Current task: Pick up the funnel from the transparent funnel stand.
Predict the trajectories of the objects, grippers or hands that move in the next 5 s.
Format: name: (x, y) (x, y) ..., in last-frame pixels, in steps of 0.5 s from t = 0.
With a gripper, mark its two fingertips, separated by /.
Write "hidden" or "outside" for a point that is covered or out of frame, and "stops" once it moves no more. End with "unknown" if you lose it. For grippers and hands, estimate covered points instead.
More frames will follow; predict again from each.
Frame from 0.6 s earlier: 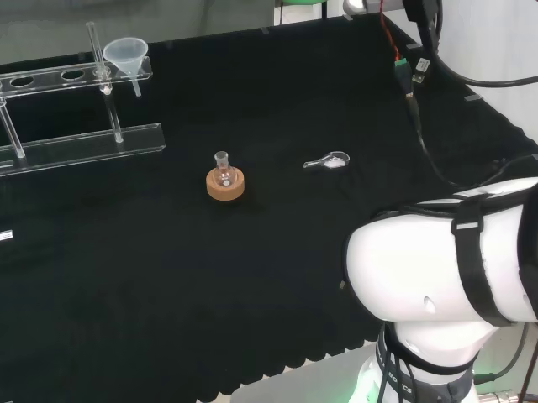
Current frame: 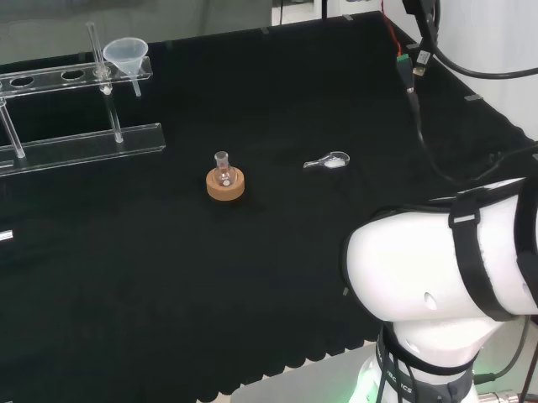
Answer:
robot gripper: outside outside outside outside outside outside outside (103, 41)/(126, 12) (103, 46)/(128, 19) (103, 55)/(132, 30) (102, 52)/(131, 26)

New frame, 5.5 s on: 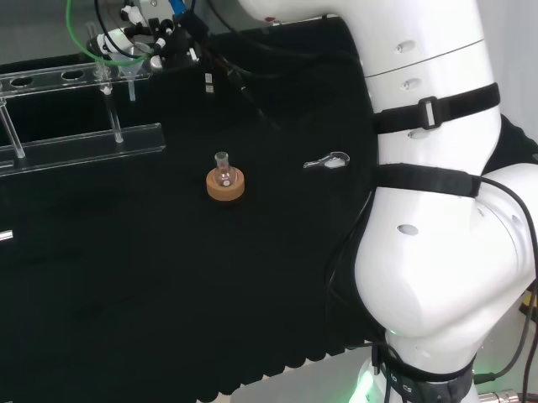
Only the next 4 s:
robot gripper: (92, 46)/(124, 15) (89, 54)/(116, 21) (92, 58)/(119, 26) (101, 60)/(129, 32) (104, 61)/(132, 32) (109, 65)/(132, 33) (110, 67)/(130, 34) outside outside

